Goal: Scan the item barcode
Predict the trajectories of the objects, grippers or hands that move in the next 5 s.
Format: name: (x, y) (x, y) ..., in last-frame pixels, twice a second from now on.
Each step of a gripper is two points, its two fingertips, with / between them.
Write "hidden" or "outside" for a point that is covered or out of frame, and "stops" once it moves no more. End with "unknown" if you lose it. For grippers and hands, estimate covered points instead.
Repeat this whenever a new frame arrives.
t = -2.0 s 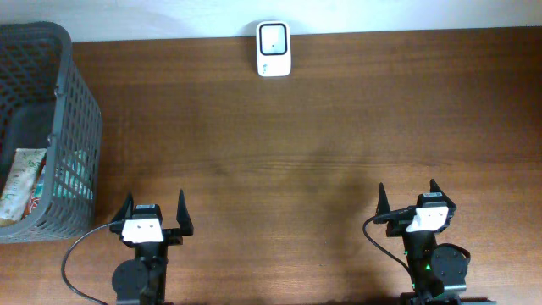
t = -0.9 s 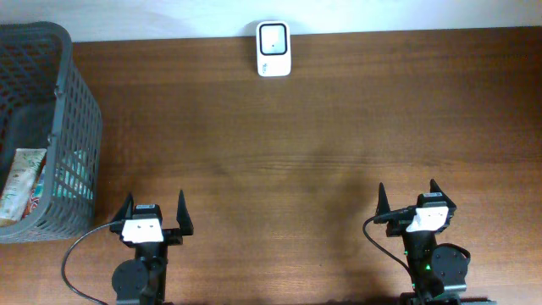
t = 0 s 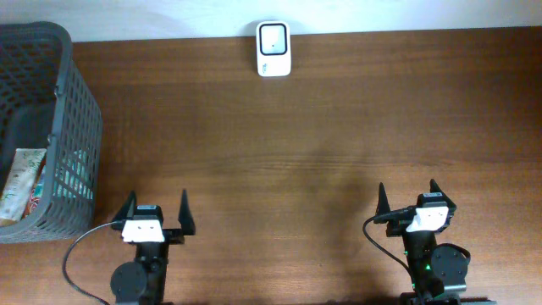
teal soft pouch: (68, 175) (68, 175) (68, 175) (68, 175) (68, 175) (68, 175) (68, 176) (68, 178) (57, 172) (21, 112) (42, 28)
robot's left gripper: (138, 191)/(184, 191) (97, 187)/(169, 198) outside/(32, 26) outside outside/(26, 115) (29, 165)/(65, 147) (50, 163)/(69, 152) (66, 183)/(84, 174) (74, 178)/(74, 177) outside (74, 5)/(75, 5)

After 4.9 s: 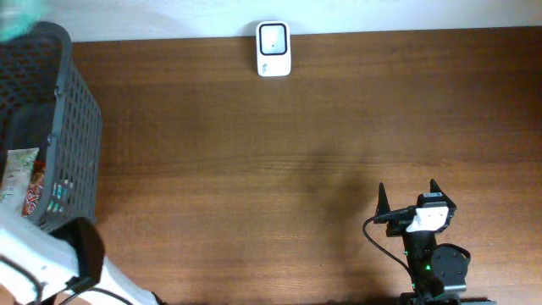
teal soft pouch: (17, 19) (141, 66) (265, 113) (311, 132) stops
small teal tissue pack: (55, 193) (55, 193) (55, 193) (55, 193) hidden (55, 193) (55, 193) (55, 191) (56, 185) hidden (28, 106)
robot's left gripper: (20, 1)/(21, 1) (234, 45)/(235, 45) (315, 114)/(316, 114) (300, 128)/(336, 124) (167, 28)/(212, 9) outside (15, 181)/(53, 156) (52, 202)/(84, 184) (58, 203)/(77, 194) (52, 199)/(68, 192) (51, 139)/(51, 139)

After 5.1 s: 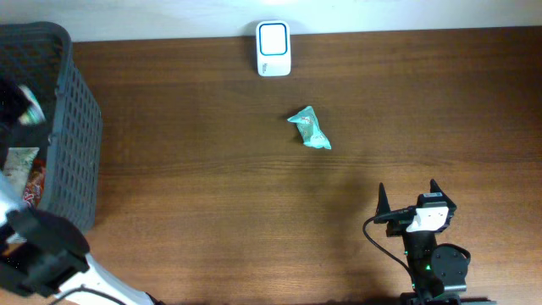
small teal tissue pack: (28, 106) (15, 44) (189, 74) (283, 118) (289, 135) (290, 141) stops
robot's left gripper: (33, 105)/(33, 105) (9, 41)/(9, 41) (214, 56)/(214, 56) (292, 120)/(292, 120) (295, 135)/(303, 132) (268, 95)/(284, 88) (54, 34)/(101, 4) outside (15, 186)/(53, 171) (28, 192)/(61, 184) (36, 198)/(63, 185)

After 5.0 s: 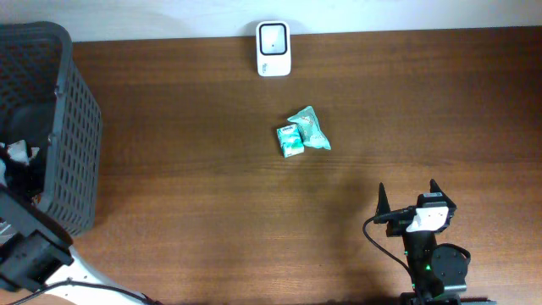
red snack packet: (31, 192) (31, 188) (18, 114) (9, 70) (129, 103) (248, 135) (267, 144) stops
robot's left gripper: (36, 198)/(63, 185) (54, 192)/(54, 192) (22, 108)/(22, 108) outside (176, 73)/(176, 73) (273, 123)/(273, 123) (269, 137)/(279, 133) (182, 21)/(226, 0) outside/(22, 54) outside/(37, 157) outside/(38, 184)

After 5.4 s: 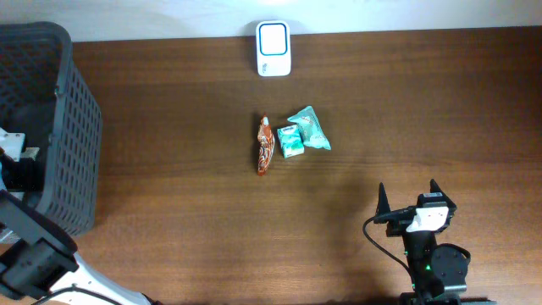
red snack packet: (266, 145) (266, 145) (266, 145) (266, 145) (266, 145) (266, 145) (266, 145) (273, 145) stops
white tube with gold cap: (14, 185) (14, 179) (15, 171) hidden (3, 3) (174, 55) (249, 108) (259, 141) stops
grey plastic basket: (42, 133) (42, 133) (42, 134) (23, 135) stops
robot's left gripper: (3, 188)/(44, 186) (8, 214)/(39, 208) (34, 197)/(35, 196) outside outside (221, 47)/(223, 46) (240, 143)/(242, 142) (256, 155)/(267, 155) (210, 108)/(253, 107) (160, 97)/(204, 88) (149, 98)/(194, 87)
robot's right gripper: (384, 185)/(429, 181) (384, 185)/(429, 181) (384, 185)/(429, 181) (384, 185)/(429, 181) (384, 185)/(429, 181) (384, 185)/(429, 181) (384, 185)/(429, 181) (384, 185)/(429, 181) (384, 185)/(429, 181) (382, 184)/(427, 180) (384, 240)/(435, 198)

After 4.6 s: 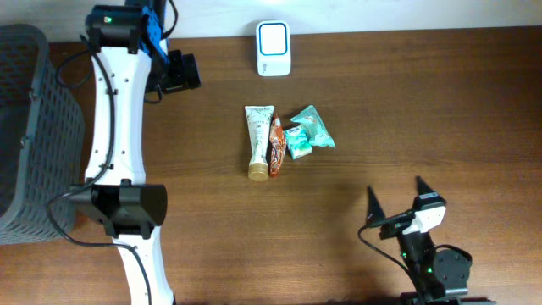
teal soft pouch: (314, 128) (314, 128) (314, 128) (314, 128) (314, 128) (314, 128) (312, 130) (332, 120) (350, 134) (354, 131) (329, 138)
robot's right gripper: (371, 187)/(414, 177) (400, 227)/(455, 189) (367, 128)/(411, 100) (326, 118)/(355, 114) (300, 125)/(333, 107) (303, 126)/(329, 113) (309, 127)/(319, 122) (330, 115)/(330, 115) (355, 132)/(355, 132) (353, 117)/(357, 117) (321, 117)/(350, 112)

